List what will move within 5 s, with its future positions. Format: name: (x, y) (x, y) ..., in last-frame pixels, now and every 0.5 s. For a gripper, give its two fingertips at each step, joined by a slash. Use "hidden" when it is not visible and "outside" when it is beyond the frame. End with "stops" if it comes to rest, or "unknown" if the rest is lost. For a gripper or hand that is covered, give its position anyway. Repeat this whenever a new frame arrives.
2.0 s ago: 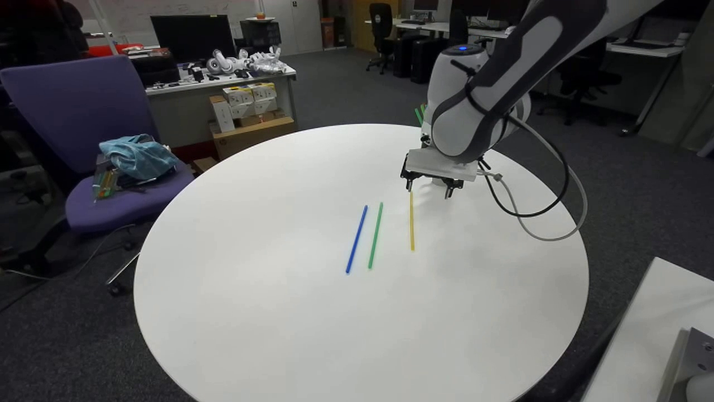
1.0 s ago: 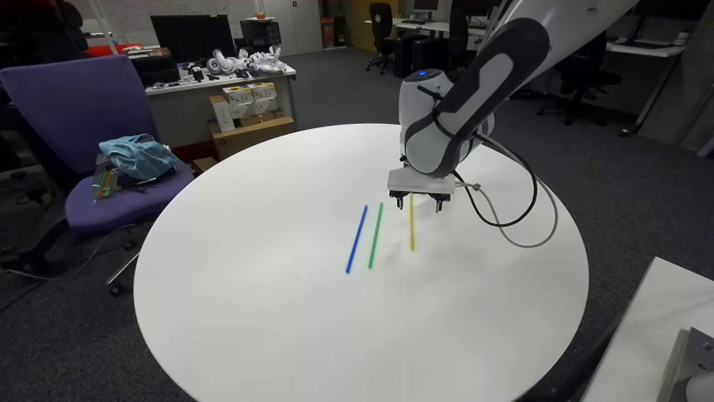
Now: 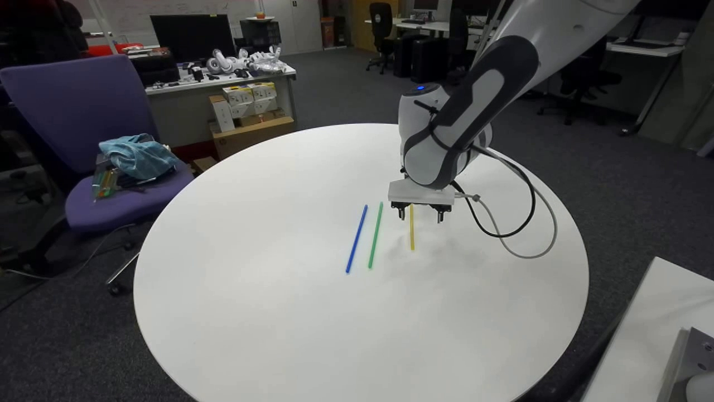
yellow straw: (412, 220) (412, 220) (412, 220) (410, 215) (405, 190) (399, 166) (395, 137) (395, 103) (399, 84) (408, 97) (417, 117)
gripper: (437, 220)/(404, 218) (427, 224)/(395, 219) (427, 229)/(396, 224) (418, 231)/(404, 229) (411, 227)/(410, 227) (397, 185)/(396, 185) (387, 140)/(387, 140) (384, 103)/(384, 103) (384, 73)/(384, 72) (400, 96)/(400, 96) (407, 110)/(407, 109)

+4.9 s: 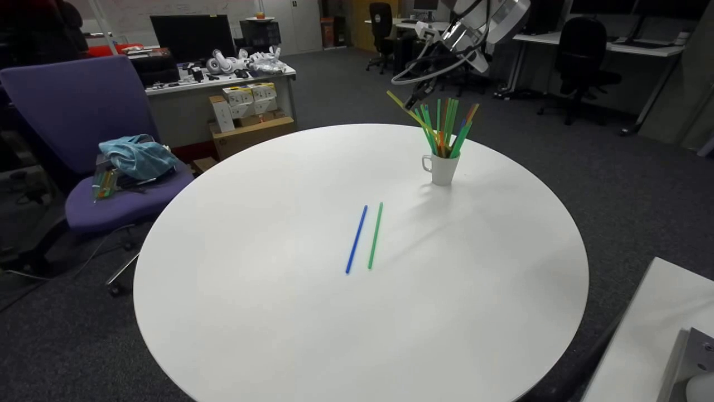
yellow straw: (416, 117) (419, 116) (424, 111) (429, 104) (434, 97) (437, 93) (433, 104) (433, 119) (433, 134) (433, 150) (432, 150)
gripper: (407, 110)/(407, 110) (410, 106)/(410, 106) (419, 107)/(419, 107) (422, 105)/(422, 105) (426, 87)/(427, 87) (433, 84)/(433, 84) (427, 96)/(427, 96) (426, 104)/(426, 104) (431, 109)/(431, 109) (434, 115)/(435, 109) (435, 116)/(435, 104)

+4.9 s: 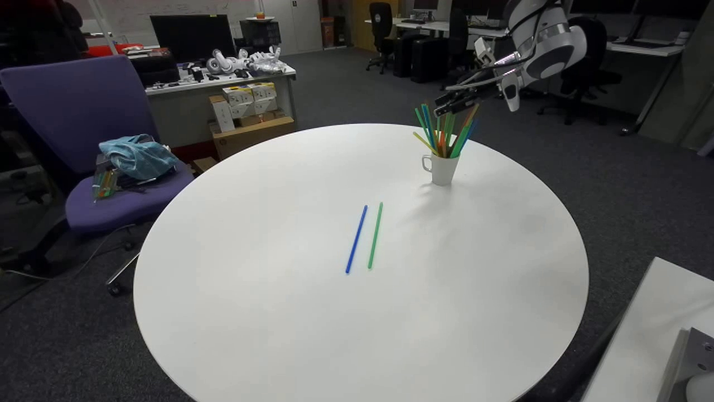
gripper: (435, 116)/(436, 106) (425, 104)/(421, 85) (393, 96)/(377, 71) (382, 148)/(354, 128) (401, 189)/(368, 180) (405, 212)/(373, 203) (406, 227)/(375, 219) (405, 226)/(374, 219) (403, 218)/(372, 212) (404, 223)/(373, 218) (398, 227)/(380, 224)

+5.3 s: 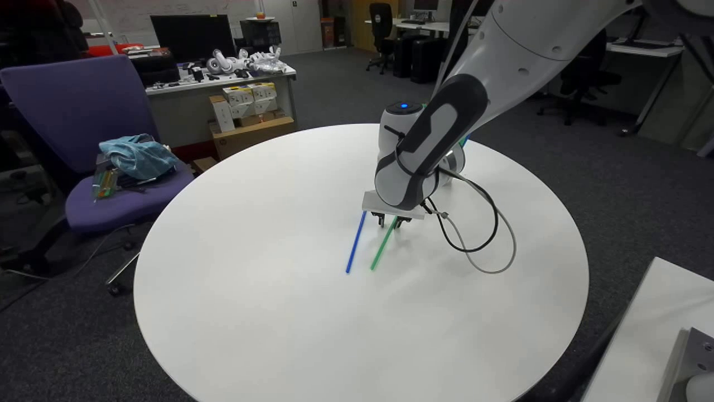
green straw: (386, 238) (387, 213) (387, 189) (386, 137) (385, 85) (400, 64) (420, 45) (433, 42) (432, 58) (428, 75) (424, 72)
gripper: (395, 227)/(382, 224) (389, 223)/(389, 223) (392, 181)/(391, 181) (387, 122)/(387, 122) (394, 64)/(394, 64) (410, 34)/(410, 34) (421, 40)/(421, 40) (434, 41)/(433, 41) (428, 53)/(428, 53) (423, 74)/(423, 74) (421, 84)/(421, 84)

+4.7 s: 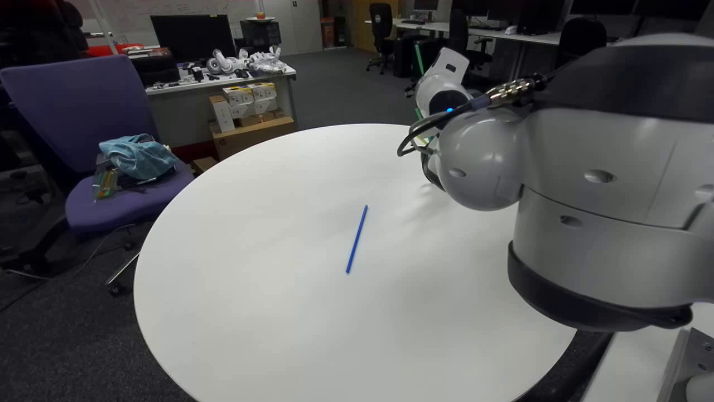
green straw: (426, 80) (423, 68) (425, 57) (436, 87) (441, 93) (443, 93) hidden hidden hidden hidden (445, 138)
gripper: (422, 79)/(422, 79) (420, 72)/(420, 72) (419, 50)/(419, 50) (434, 92)/(434, 92) (441, 89)/(441, 89) (441, 89)/(440, 89) (450, 89)/(431, 91) (455, 92)/(423, 93) (446, 88)/(415, 81) (425, 109)/(395, 99) (397, 145)/(367, 133)

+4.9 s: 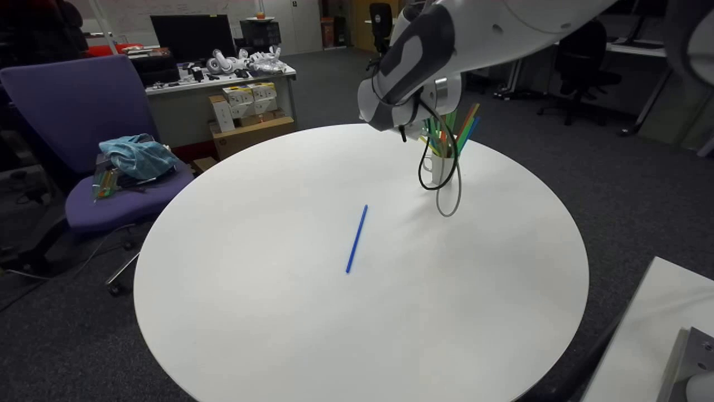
blue straw: (357, 239) (357, 239) (357, 239) (357, 239) (357, 239) (357, 239) (357, 239) (357, 239) (359, 239) (359, 239) (365, 199)
gripper: (404, 135)/(374, 123) (380, 169)/(350, 156) (390, 205)/(358, 196) (393, 213)/(361, 207) (384, 229)/(351, 222) (388, 242)/(354, 238) (389, 247)/(355, 242) (387, 248)/(355, 242) (386, 249)/(353, 242) (377, 247)/(355, 242) (365, 237)/(361, 236)

